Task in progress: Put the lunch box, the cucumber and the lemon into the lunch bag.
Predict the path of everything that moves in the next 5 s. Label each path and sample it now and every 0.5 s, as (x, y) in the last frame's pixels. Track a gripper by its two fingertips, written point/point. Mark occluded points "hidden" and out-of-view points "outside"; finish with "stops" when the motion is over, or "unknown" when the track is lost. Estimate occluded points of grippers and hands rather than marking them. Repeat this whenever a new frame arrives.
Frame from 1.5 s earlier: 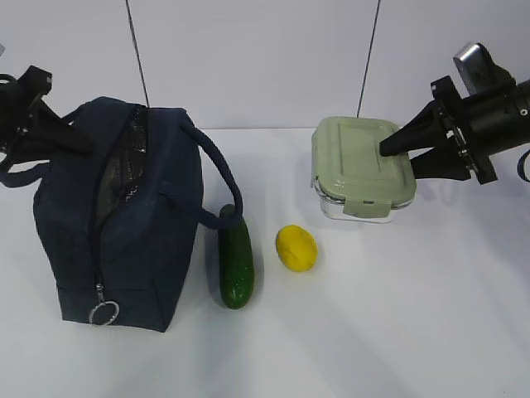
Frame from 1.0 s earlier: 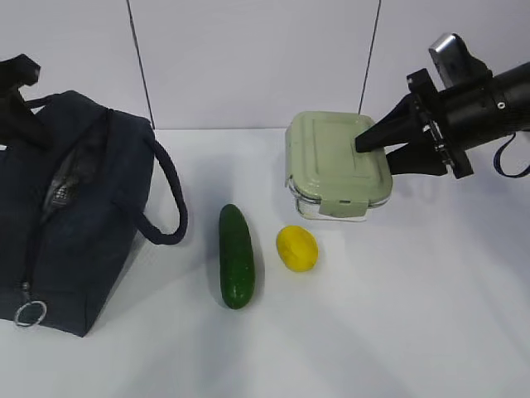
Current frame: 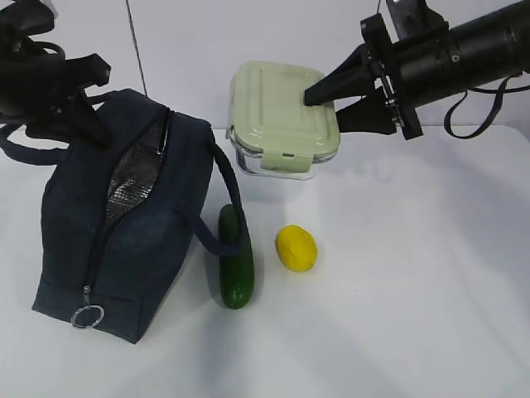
navy lunch bag: (124, 216) (133, 214) (142, 211) (135, 213) (104, 214) (105, 217) (107, 222) (107, 222) (110, 236) (110, 244) (109, 243)
green-lidded lunch box: (283, 119) (249, 117) (214, 114) (197, 125) (187, 173) (157, 200) (133, 223) (127, 225) (130, 243) (129, 252) (125, 252)
robot's left gripper: (106, 144)/(107, 144) (124, 138)/(125, 138) (129, 138)/(129, 137) (129, 138)/(129, 138) (132, 138)/(133, 137) (136, 142)/(137, 142) (138, 147)/(139, 147) (142, 151)/(142, 150) (127, 164)/(128, 164) (111, 168)/(112, 168) (106, 167)/(107, 167)
robot's right gripper: (303, 101)/(317, 123) (277, 96)/(291, 121) (242, 96)/(259, 121) (221, 119)/(239, 142) (209, 157)/(228, 177) (159, 167)/(182, 184) (131, 188)/(155, 199) (122, 179)/(145, 189) (117, 191)/(143, 198) (114, 214)/(144, 217) (172, 181)/(198, 179)

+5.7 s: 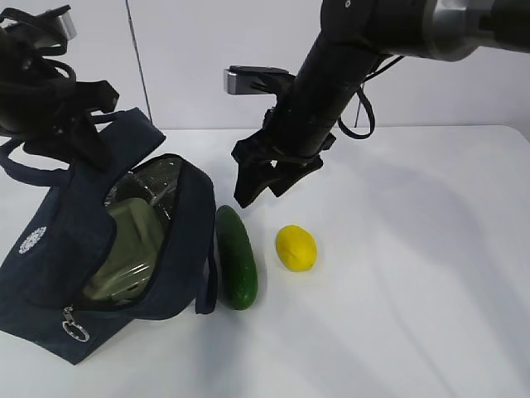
green cucumber: (236, 258) (238, 257) (238, 257) (238, 258) (245, 255) (245, 246) (267, 207) (275, 163) (243, 178) (196, 196) (157, 211)
robot's left gripper: (103, 167)/(103, 167) (103, 167)/(103, 166) (103, 167)/(103, 166) (105, 166)/(106, 166) (106, 166)/(107, 166) (106, 166)/(107, 166) (108, 165)/(109, 165) (109, 164)/(110, 164) (114, 158)/(114, 158) (117, 157)/(117, 157) (121, 158)/(122, 157)
robot's right gripper: (242, 201)/(271, 193) (230, 223)/(259, 213) (223, 234)/(251, 224) (222, 239)/(251, 229) (222, 251)/(250, 241) (226, 249)/(246, 242) (252, 197)/(271, 188) (255, 141)/(278, 140) (224, 166)/(248, 172) (169, 180)/(195, 189) (138, 185)/(164, 197)

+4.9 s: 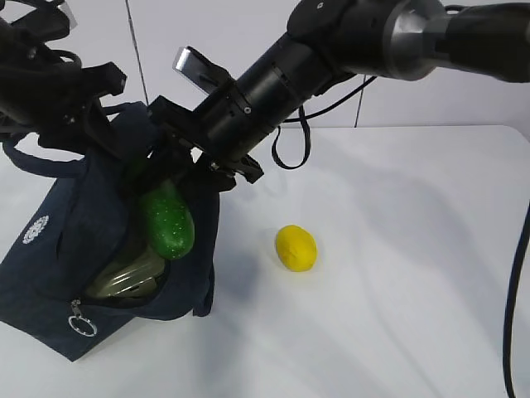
green cucumber: (160, 210) (148, 217) (139, 222) (139, 223) hidden hidden hidden hidden hidden hidden hidden
yellow lemon: (296, 248) (296, 248) (296, 248) (296, 248) (296, 248) (296, 248) (296, 248) (296, 248) (296, 249) (296, 249) (292, 236)
robot's left gripper: (121, 156)/(122, 156) (122, 162)/(123, 162) (123, 166)/(123, 166) stops
robot's right gripper: (141, 188)/(167, 199) (124, 181)/(147, 195) (116, 198)/(138, 209) (109, 198)/(141, 212) (149, 218)/(180, 224) (236, 191)/(264, 182) (275, 193)/(304, 179) (281, 233)/(310, 219) (280, 249)/(308, 235) (278, 263)/(307, 249) (281, 261)/(302, 251)

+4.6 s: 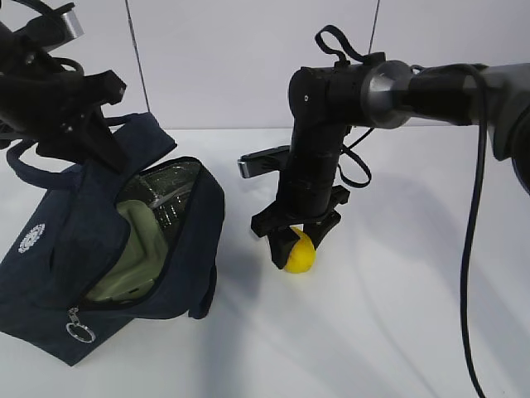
green-lidded lunch box: (122, 252) (122, 252) (122, 252) (123, 252) (126, 252) (128, 252) (132, 252) stops
yellow lemon: (296, 250) (291, 231) (279, 200) (245, 184) (196, 193) (160, 199) (151, 201) (149, 206) (147, 214) (137, 226) hidden
robot's left gripper: (122, 168)/(123, 168) (122, 168)/(123, 168) (122, 168)/(123, 168) (122, 167)/(123, 167) (124, 166)/(124, 166) (128, 164)/(129, 164) (132, 162)/(133, 162) stops
robot's right gripper: (279, 262)/(305, 250) (280, 258)/(302, 248) (265, 219)/(288, 212) (219, 168)/(242, 177) (174, 169)/(197, 183) (140, 198)/(164, 211) (121, 195)/(145, 205) (127, 204)/(151, 211) (123, 207)/(153, 214) (137, 214)/(166, 220) (198, 183)/(226, 184)

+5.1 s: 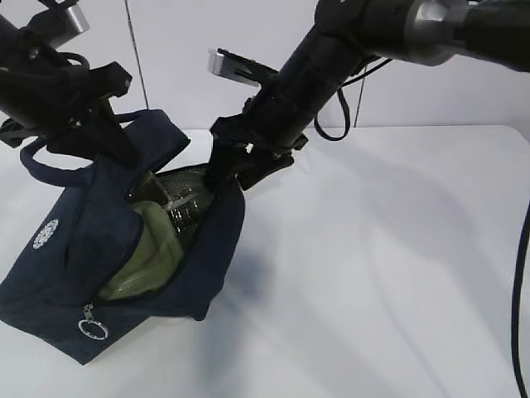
navy lunch bag: (120, 242) (120, 242) (120, 242) (120, 242) (120, 242) (120, 242) (120, 242) (119, 242) (119, 243) (122, 243) (161, 235)
green-lidded lunch box: (135, 252) (135, 252) (135, 252) (135, 252) (135, 252) (135, 252) (135, 252) (134, 254) (135, 254) (140, 254) (168, 252)
robot's right gripper: (213, 185)/(241, 184) (253, 149)/(282, 142) (280, 177)/(312, 169) (246, 230)/(279, 233) (240, 236)/(269, 246) (218, 260)/(245, 272) (206, 252)/(227, 263) (199, 260)/(213, 269) (200, 264)/(205, 267) (215, 256)/(215, 257) (232, 223)/(233, 223)

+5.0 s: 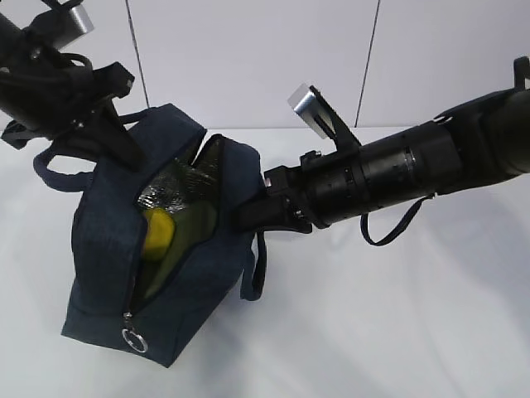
navy lunch bag: (161, 235) (212, 237) (224, 227) (236, 218) (248, 208) (245, 206) stops
green-lidded lunch box: (168, 252) (212, 248) (224, 240) (236, 232) (248, 224) (245, 222) (245, 221) hidden hidden hidden hidden
yellow lemon: (155, 233) (206, 225) (219, 217) (231, 209) (244, 201) (241, 197) (240, 196) (239, 195) hidden hidden hidden
robot's left gripper: (137, 166)/(138, 166) (198, 184)/(198, 184) (236, 173)/(237, 173) (231, 167)/(232, 167) (230, 160)/(230, 160) (224, 154)/(224, 154) (223, 155)/(224, 155) (223, 154)/(223, 154) (213, 154)/(233, 151) (201, 122)/(237, 119) (199, 116)/(235, 115)
robot's right gripper: (232, 223)/(233, 223) (262, 191)/(263, 191) (290, 185)/(291, 185) (297, 185)/(298, 185) (280, 165)/(281, 165) (274, 163)/(275, 163) (270, 163)/(275, 160) (262, 155)/(281, 146) (267, 151)/(286, 141) (268, 174)/(287, 163) (270, 206)/(288, 194)

